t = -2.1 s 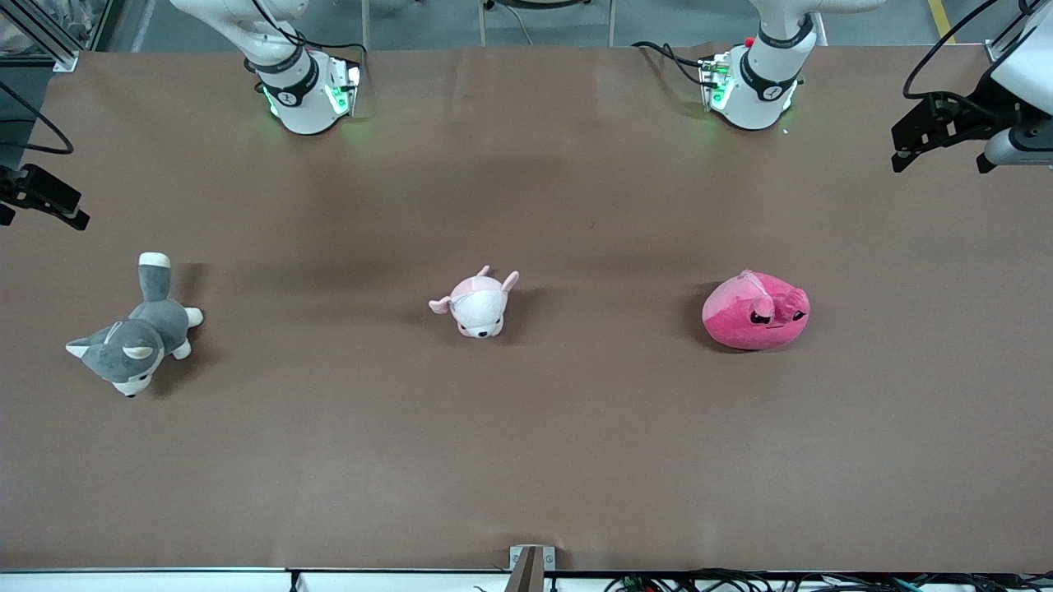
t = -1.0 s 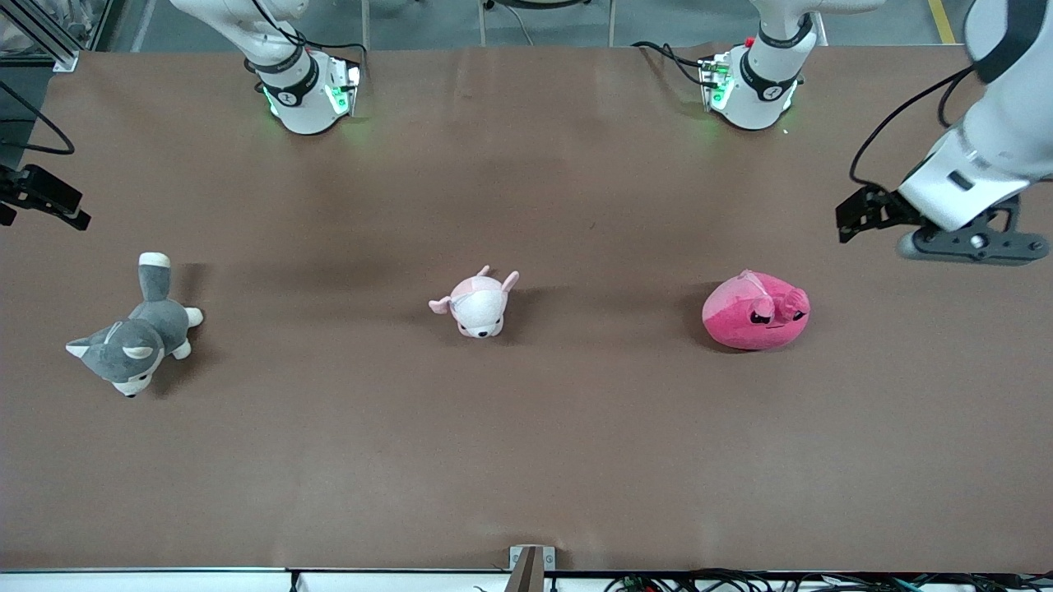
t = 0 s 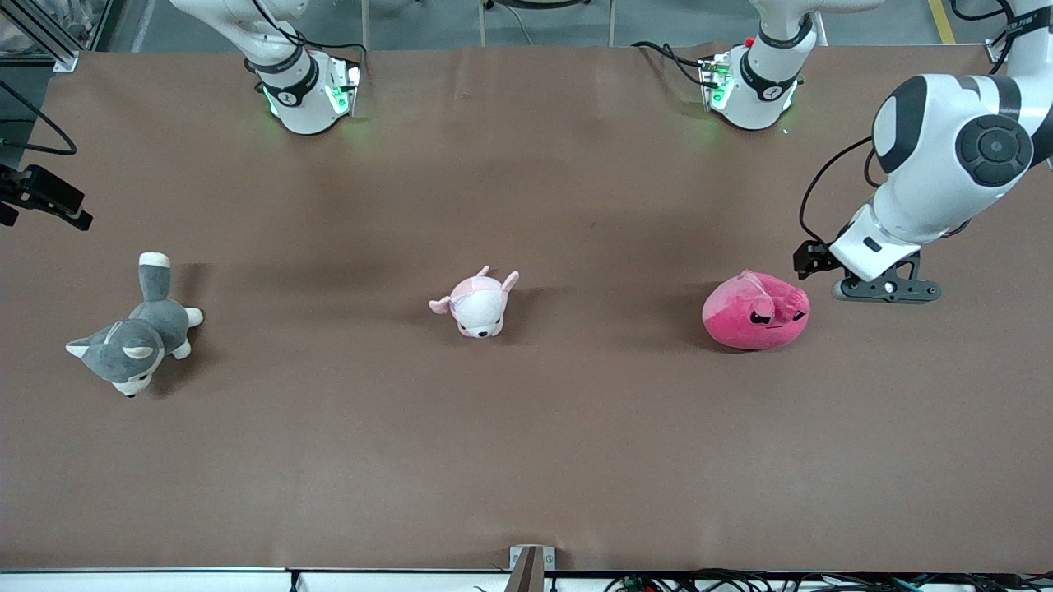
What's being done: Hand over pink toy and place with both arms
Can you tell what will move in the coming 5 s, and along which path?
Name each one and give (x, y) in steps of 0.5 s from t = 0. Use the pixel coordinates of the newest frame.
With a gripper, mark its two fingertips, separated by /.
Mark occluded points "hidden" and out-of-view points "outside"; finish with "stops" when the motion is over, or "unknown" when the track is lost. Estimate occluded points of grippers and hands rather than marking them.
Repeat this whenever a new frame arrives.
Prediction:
bright pink round plush toy: (755, 311) (755, 311) (755, 311) (755, 312) (731, 299) (649, 260) (556, 223) (466, 200) (409, 214) (393, 227) (393, 227)
robot's left gripper: (802, 275)/(847, 277) (796, 298)/(835, 299) (786, 308)/(819, 308) (791, 309)/(796, 309) (765, 288)/(770, 288) (706, 255)/(712, 256) (579, 207)/(585, 208) (470, 166)/(476, 167) (404, 195)/(409, 195) (396, 200)/(401, 200) (395, 200)/(401, 200)
robot's right gripper: (16, 219)/(85, 224) (16, 219)/(86, 224) (17, 219)/(86, 224) (18, 219)/(87, 223) (34, 216)/(99, 219) (104, 216)/(150, 210) (179, 219)/(210, 208) (246, 225)/(274, 209) (298, 209)/(325, 191) (309, 200)/(338, 181) (324, 208)/(355, 189)

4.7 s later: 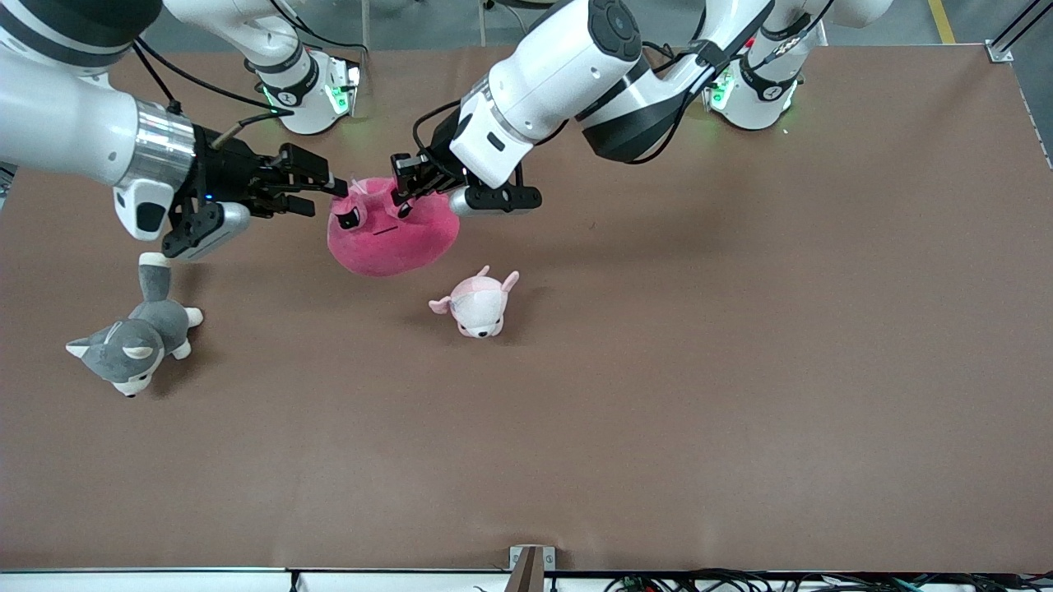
bright pink round plush toy: (393, 227) (393, 227) (395, 227) (390, 231) (385, 235) (373, 238) (314, 265) (290, 291) (293, 304) (300, 315) (304, 319)
robot's left gripper: (395, 200)/(401, 200) (395, 200)/(401, 200) (395, 200)/(401, 200) (396, 201)/(401, 200) (394, 205)/(405, 204) (388, 205)/(414, 204) (395, 228)/(445, 223) (478, 291)/(529, 279) (653, 322)/(713, 306) (780, 307)/(849, 291) (883, 248)/(959, 238)
robot's right gripper: (314, 208)/(345, 190) (325, 212)/(357, 194) (332, 215)/(362, 198) (352, 211)/(358, 207) (352, 210)/(357, 207) (344, 210)/(349, 207) (276, 238)/(281, 237) (245, 279)/(248, 278) (244, 294)/(247, 293) (263, 304)/(266, 303) (267, 310)/(269, 310)

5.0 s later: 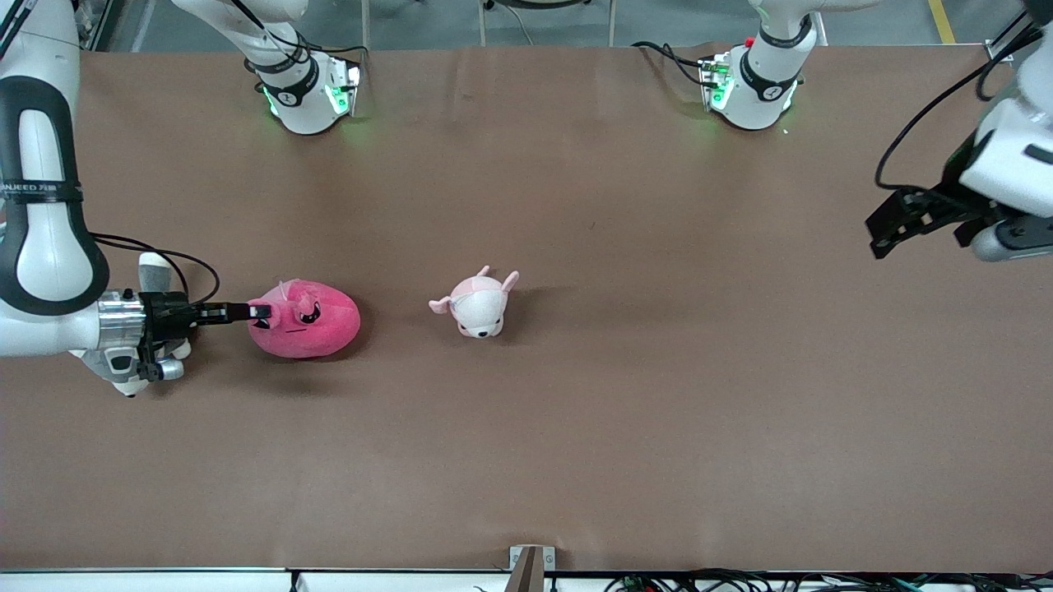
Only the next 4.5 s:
robot's left gripper: (876, 253)/(953, 242) (909, 215)/(981, 205) (886, 181)/(956, 176) (874, 179)/(944, 177) (857, 186)/(925, 188) (858, 186)/(926, 189) (875, 190)/(945, 189) (881, 193)/(950, 191) (876, 199)/(946, 198) (873, 199)/(943, 199)
robot's right gripper: (266, 310)/(268, 310) (268, 312)/(274, 312) (198, 322)/(226, 316) (79, 298)/(131, 296) outside/(56, 279) outside/(45, 255) outside/(42, 258) outside/(35, 259) outside/(52, 253) (10, 216)/(79, 223)

